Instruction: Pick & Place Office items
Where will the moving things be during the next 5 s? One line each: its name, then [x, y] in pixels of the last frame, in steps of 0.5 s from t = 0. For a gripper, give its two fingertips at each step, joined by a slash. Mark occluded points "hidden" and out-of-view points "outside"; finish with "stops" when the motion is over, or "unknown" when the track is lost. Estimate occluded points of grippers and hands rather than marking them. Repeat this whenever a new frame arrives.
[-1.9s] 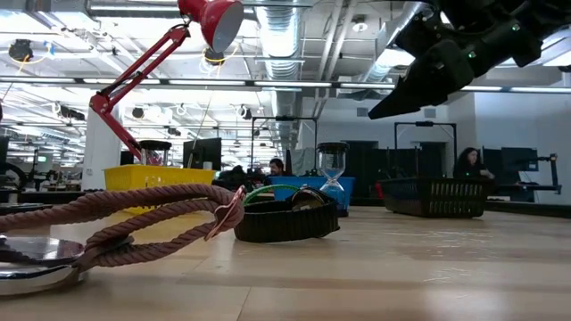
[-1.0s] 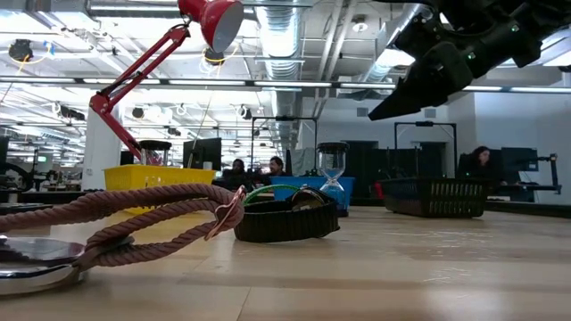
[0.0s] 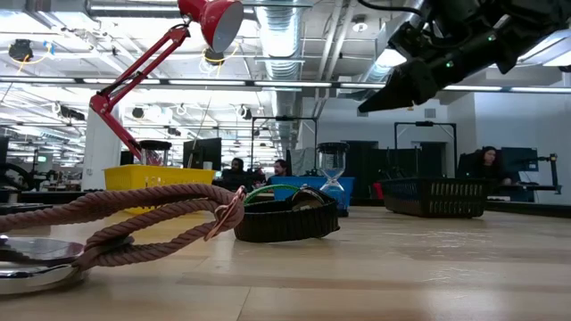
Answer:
hourglass with yellow sand: hidden hidden hidden hidden hidden hidden hidden hidden [32, 141] [139, 134] [192, 124]
robot's left gripper: outside outside outside outside outside outside outside outside [76, 135]/[55, 121] [174, 120]/[164, 109] [207, 122]/[201, 116]

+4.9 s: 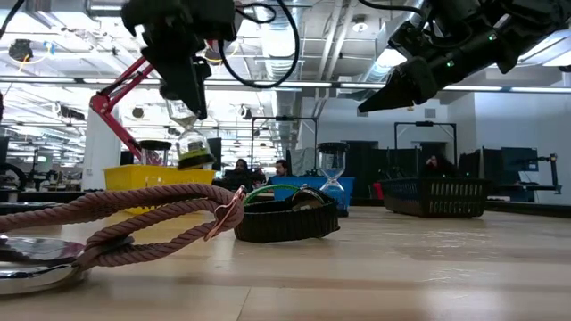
hourglass with yellow sand: [188, 127] [206, 115] [194, 127] [169, 157] [163, 166] [162, 171] stops
robot's left gripper: [204, 120]/[197, 113] [223, 108]/[218, 102] [209, 116]/[205, 113] [178, 149]/[173, 148] [183, 154]/[179, 153] [187, 153]/[184, 152] [211, 133]/[210, 130] [256, 100]/[260, 93] [262, 84]/[262, 72] [284, 100]/[284, 85] [289, 166]/[299, 162]
robot's right gripper: [358, 109]/[358, 110] [358, 110]/[358, 110] [358, 110]/[358, 111] [358, 111]/[359, 112] [358, 111]/[359, 112] [358, 111]/[359, 112] [357, 108]/[357, 109] [356, 102]/[357, 106] [356, 72]/[353, 83] [359, 70]/[355, 81] [361, 74]/[356, 84]

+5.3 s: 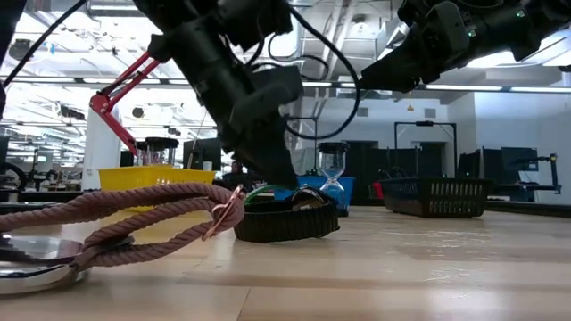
green-strapped watch: [272, 198] [272, 199] [271, 200] [275, 119] [284, 103] [294, 159] [295, 169] hidden hidden hidden hidden
robot's left gripper: [285, 190]/[294, 190] [282, 199]/[291, 201] [285, 198]/[289, 199] [291, 72]/[294, 69] [293, 90]/[297, 88] [298, 159]/[302, 159] [296, 157]/[304, 156] [281, 112]/[290, 108] [266, 27]/[271, 16] [257, 10]/outside [255, 14]/[259, 2]
robot's right gripper: [361, 74]/[356, 85] [361, 74]/[356, 84] [361, 74]/[356, 84] [361, 74]/[356, 84] [358, 76]/[355, 86] [355, 86]/[354, 94] [355, 86]/[354, 94] [358, 89]/[357, 98] [386, 2]/[373, 33] outside outside

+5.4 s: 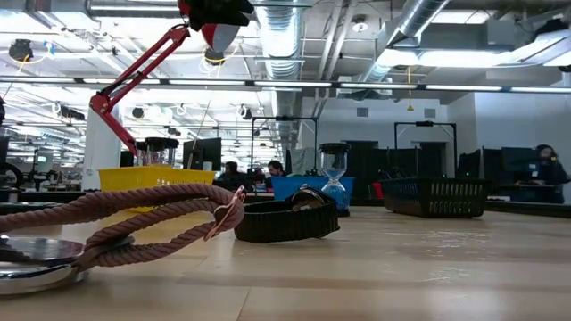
black watch: hidden hidden hidden hidden hidden hidden [471, 118] [441, 141] [433, 184] [439, 204] [439, 206]
robot's left gripper: [250, 23]/[253, 13] [250, 24]/[253, 13] [250, 24]/[253, 13] [250, 24]/[253, 13] [248, 35]/[251, 25] [241, 59]/[245, 49] [242, 58]/[245, 49] [242, 57]/[246, 48] stops
robot's right gripper: outside outside outside outside outside outside/[541, 140] [468, 110]/[456, 107] [437, 146]/[431, 141] [432, 192]/[427, 186] [445, 204]/[437, 201] [450, 202]/[439, 197]

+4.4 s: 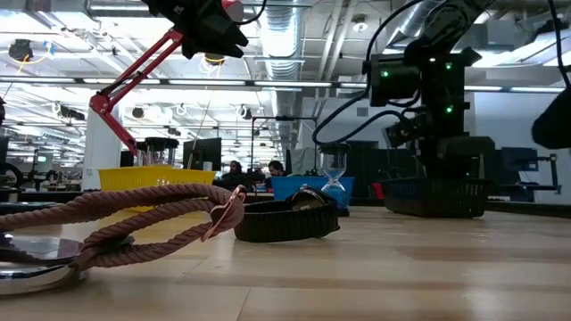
robot's left gripper: [244, 55]/[248, 46] [244, 54]/[248, 45] [245, 53]/[249, 44] [245, 53]/[249, 44] [246, 50]/[250, 39] [251, 54]/[255, 43] [239, 88]/[242, 79] [242, 83]/[246, 74] [243, 81]/[247, 71] stops
robot's right gripper: [443, 206]/[435, 202] [446, 204]/[436, 200] [434, 167]/[425, 166] [423, 96]/[408, 103] [420, 73]/[405, 85] [401, 113]/[389, 118] [388, 115]/[381, 120] [382, 106]/[376, 111] [378, 99]/[372, 105] stops

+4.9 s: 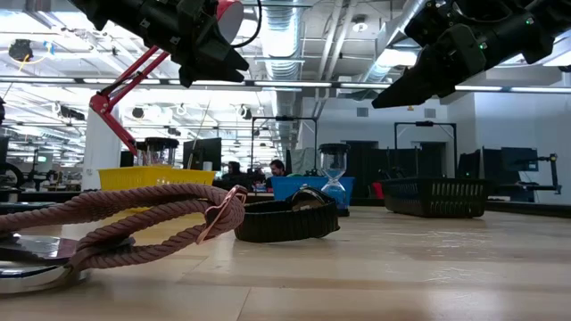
robot's left gripper: [244, 79]/[248, 69] [245, 78]/[249, 68] [249, 73]/[253, 61] [300, 70]/[306, 59] [333, 94]/[338, 89] [331, 98]/[337, 92] [334, 114]/[343, 106] [332, 131]/[347, 125] [333, 137]/[348, 130] [333, 141]/[348, 134] [333, 155]/[349, 150]
robot's right gripper: [377, 98]/[372, 105] [377, 98]/[372, 105] [376, 95]/[374, 108] [377, 98]/[375, 110] stops

